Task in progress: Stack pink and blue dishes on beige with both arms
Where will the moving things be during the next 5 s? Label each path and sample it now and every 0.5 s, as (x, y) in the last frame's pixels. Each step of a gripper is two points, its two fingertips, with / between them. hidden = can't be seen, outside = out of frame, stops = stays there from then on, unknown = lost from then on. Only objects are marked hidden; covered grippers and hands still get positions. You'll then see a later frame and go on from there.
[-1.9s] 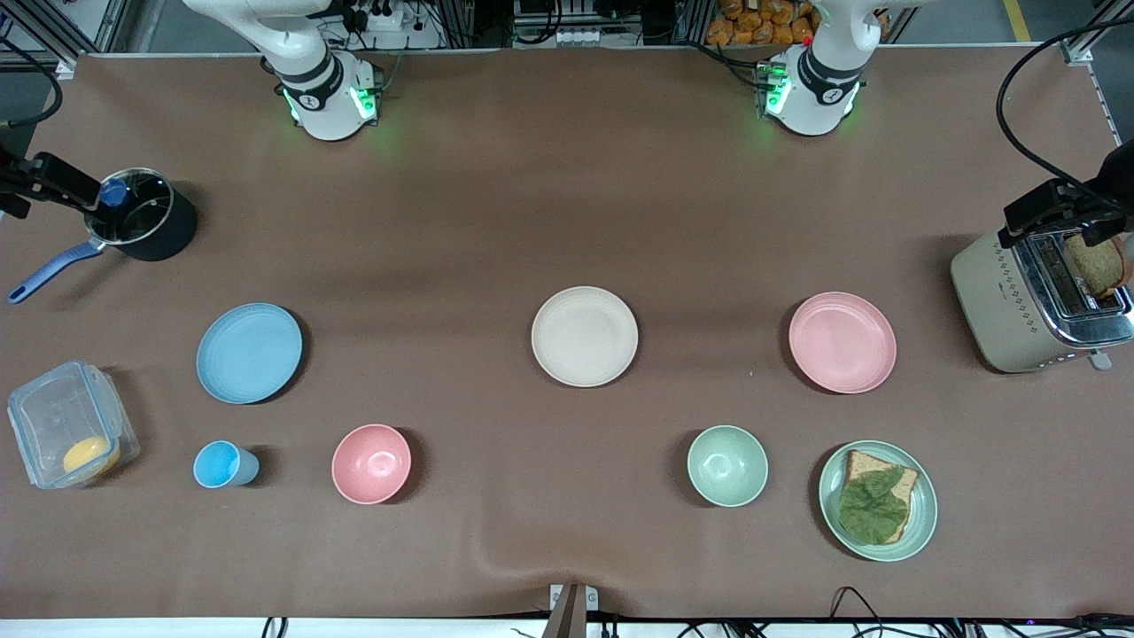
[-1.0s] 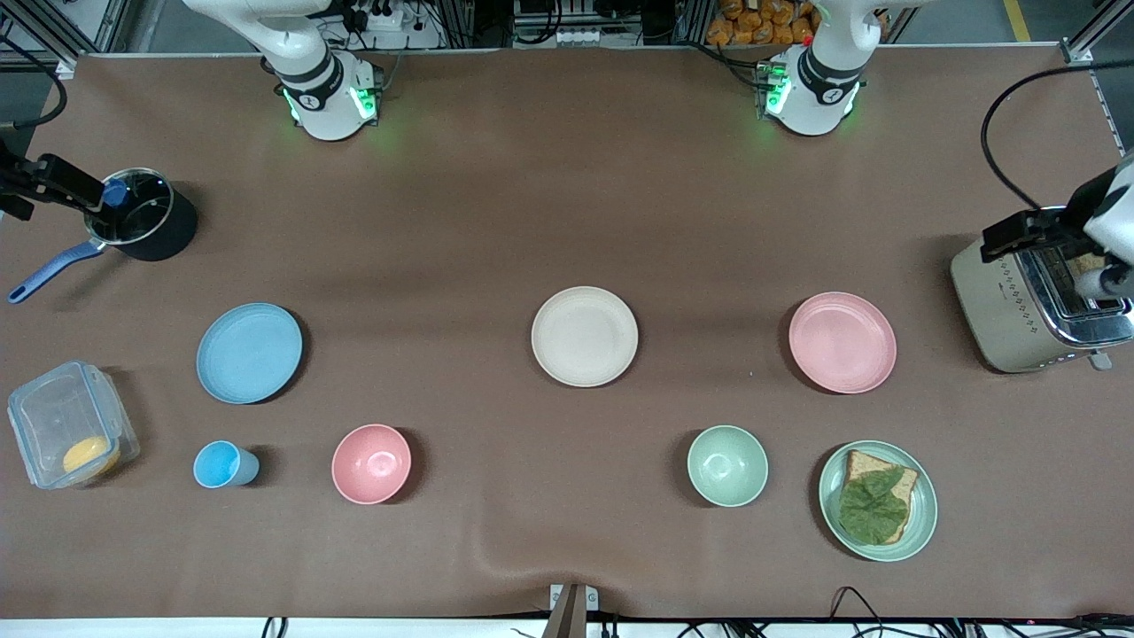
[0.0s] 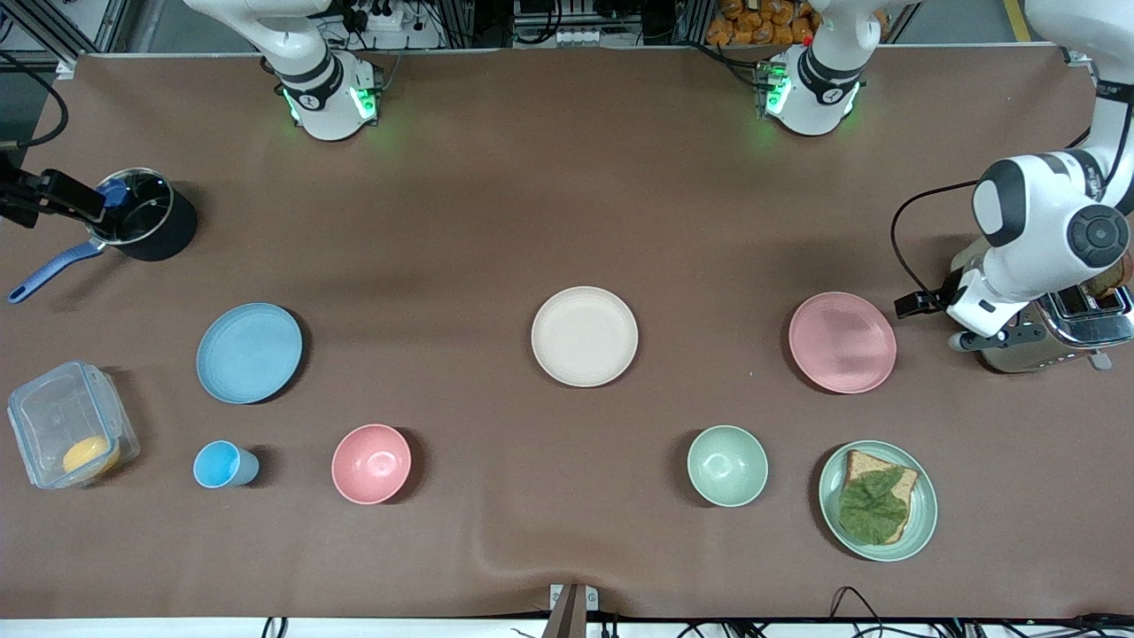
pink plate: (842, 342) (842, 342) (849, 341) (836, 340) (789, 340) (675, 321) (596, 321) (591, 331) stops
blue plate: (250, 353) (250, 353) (250, 353) (250, 353) (250, 353) (255, 355) (253, 351) (277, 333) (365, 341) (426, 353) (488, 345)
robot's left gripper: (900, 315)/(949, 309) (880, 332)/(923, 326) (888, 333)/(906, 330) (908, 342)/(911, 342) (850, 334)/(853, 334) (693, 298)/(696, 298) (643, 305)/(646, 305) (637, 316)/(639, 315) (625, 317)/(637, 314) (732, 365)/(783, 346) (846, 330)/(907, 310)
robot's right gripper: (38, 222)/(110, 227) (97, 272)/(154, 282) (146, 327)/(195, 335) (173, 352)/(217, 355) (194, 354)/(225, 355) (210, 354)/(212, 354) (199, 348)/(201, 348) (214, 324)/(216, 324) (319, 321)/(321, 321) (369, 322)/(371, 323) (469, 318)/(470, 320)

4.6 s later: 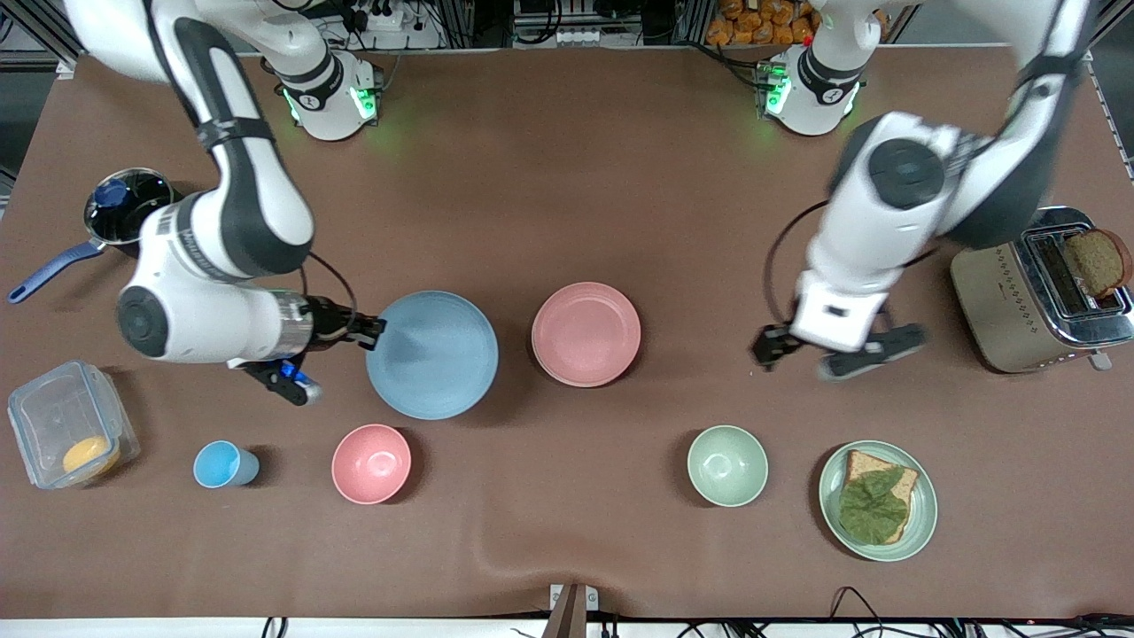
blue plate: (432, 354) (496, 344) (560, 333) (589, 329) stops
robot's left gripper: (764, 366)/(818, 345) (857, 325)/(918, 307) (932, 289)/(1003, 277) (952, 278)/(1024, 267) stops
robot's right gripper: (378, 323)/(380, 324) (482, 318)/(483, 319) (546, 299)/(547, 300) (551, 290)/(552, 291) (522, 288)/(543, 304) (382, 305)/(431, 326) (305, 306)/(360, 319) (209, 277)/(269, 279) (96, 226)/(165, 221) (67, 231)/(140, 230) (60, 227)/(134, 227)

